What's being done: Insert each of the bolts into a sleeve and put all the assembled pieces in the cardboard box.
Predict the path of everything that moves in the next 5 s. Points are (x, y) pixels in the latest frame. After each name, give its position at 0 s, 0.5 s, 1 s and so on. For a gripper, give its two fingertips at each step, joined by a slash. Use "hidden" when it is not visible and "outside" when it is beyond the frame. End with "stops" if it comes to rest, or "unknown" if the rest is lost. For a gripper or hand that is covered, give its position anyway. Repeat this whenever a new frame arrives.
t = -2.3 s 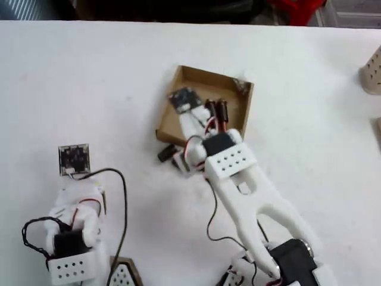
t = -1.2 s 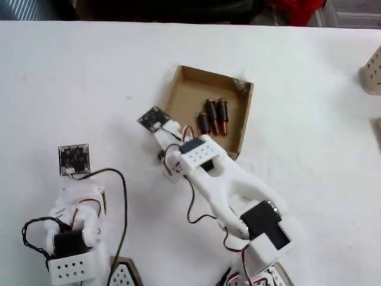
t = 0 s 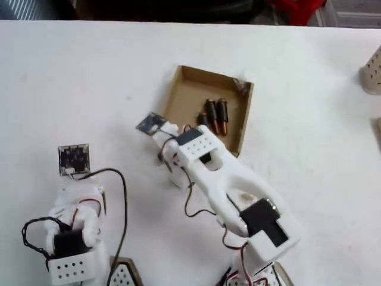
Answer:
left gripper: (85, 200)/(100, 198) (85, 200)/(101, 198) (95, 195)/(107, 198) (121, 178)/(131, 185) (160, 170)/(165, 182) (193, 162)/(194, 180) (198, 156)/(200, 178) (201, 156)/(202, 177) (201, 158)/(202, 168) (196, 159)/(197, 166) (174, 156)/(179, 162)
right gripper: (181, 166)/(189, 160) (242, 173)/(252, 170) (293, 199)/(304, 201) (298, 206)/(308, 208) stops

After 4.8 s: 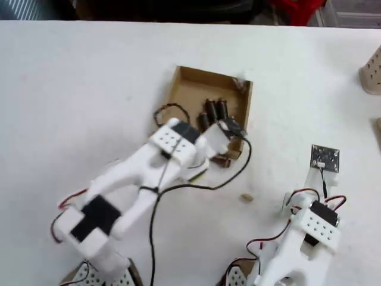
black sleeve: hidden hidden hidden hidden hidden (188, 129) (178, 135) (169, 148) (168, 160) stops
copper bolt: hidden hidden hidden hidden (109, 133) (108, 132) (106, 131) (103, 127) (109, 122) (125, 120) (132, 122)
left gripper: (188, 159)/(192, 166) (153, 152)/(161, 155) (135, 144)/(143, 146) (116, 136)/(125, 137) (105, 132)/(113, 132) (103, 131)/(112, 131) (101, 129)/(111, 129) (99, 125)/(109, 123) (106, 120)/(116, 117) (122, 118)/(131, 116) (129, 120)/(138, 118)
right gripper: (297, 207)/(308, 209) (297, 207)/(308, 209) (261, 179)/(272, 179) (225, 152)/(235, 149) (198, 135)/(209, 129) (185, 132)/(197, 125) (171, 135)/(184, 129) (162, 148)/(175, 141) (161, 162)/(175, 154) stops

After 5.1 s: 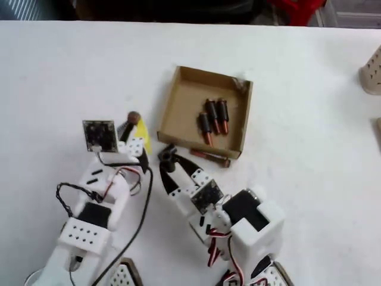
copper bolt: (133, 122) (142, 123) (151, 126) (157, 131) (156, 133) (159, 137) (159, 139) (159, 144) (162, 153) (165, 156) (168, 157)
left gripper: (130, 120)/(140, 119) (139, 122)/(148, 121) (148, 125)/(158, 125) (154, 130)/(164, 131) (153, 132)/(163, 133) (156, 136)/(166, 137) (155, 138)/(165, 139) (155, 143)/(165, 144) (159, 152)/(169, 153) (152, 150)/(173, 155) (138, 146)/(170, 153)

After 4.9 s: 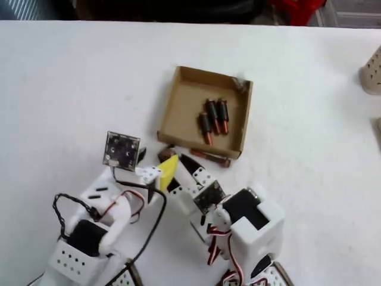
black sleeve: (168, 163) (168, 162) (171, 160) (188, 148) (210, 129) (221, 118) hidden hidden hidden hidden hidden
copper bolt: (168, 157) (168, 157) (171, 156) (188, 144) (210, 125) (221, 114) hidden hidden (195, 124) (195, 124) hidden
left gripper: (145, 147)/(177, 155) (110, 142)/(142, 143) (81, 141)/(113, 137) (80, 161)/(111, 158) (85, 177)/(112, 174) (85, 183)/(107, 179) (86, 192)/(104, 189) (86, 195)/(104, 194) stops
right gripper: (161, 163)/(177, 154) (161, 162)/(177, 154) (164, 160)/(179, 152) (181, 147)/(195, 141) (203, 128)/(217, 125) (215, 108)/(227, 106) (211, 91)/(222, 89) (195, 110)/(206, 107) (189, 119)/(200, 115) (186, 117)/(200, 113) (174, 136)/(189, 136)

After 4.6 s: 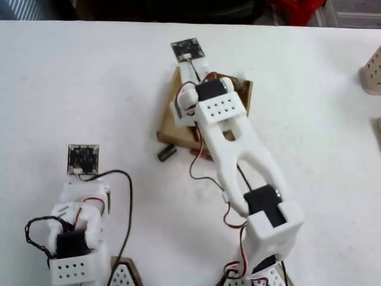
left gripper: (86, 195)/(104, 194) (86, 195)/(104, 194) (86, 195)/(104, 194) (86, 195)/(104, 194) (86, 195)/(104, 194) (86, 195)/(104, 194) (86, 195)/(104, 194) (86, 195)/(104, 194) (91, 188)/(109, 188) (101, 177)/(117, 179) (110, 165)/(124, 169)
right gripper: (185, 116)/(200, 112) (171, 142)/(186, 142) (160, 156)/(177, 160) (156, 154)/(175, 161) (155, 153)/(174, 160) (160, 156)/(176, 162) (167, 161)/(179, 165) (224, 171)/(236, 173) (263, 183)/(274, 185) (280, 196)/(290, 200) (297, 209)/(306, 214)

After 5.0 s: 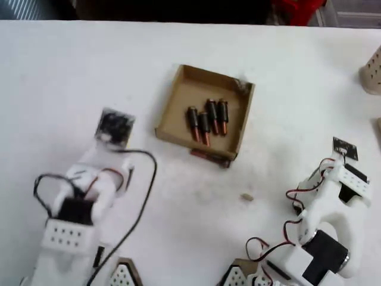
copper bolt: (211, 158) hidden hidden hidden hidden hidden hidden hidden (173, 166) (167, 166) (151, 166)
left gripper: (110, 165)/(124, 169) (143, 162)/(154, 174) (175, 159)/(184, 179) (208, 155)/(214, 184) (207, 153)/(214, 178) (207, 150)/(213, 172) (193, 153)/(199, 159) (178, 158)/(185, 163) (171, 161)/(177, 166) (165, 161)/(172, 167) (149, 161)/(156, 166)

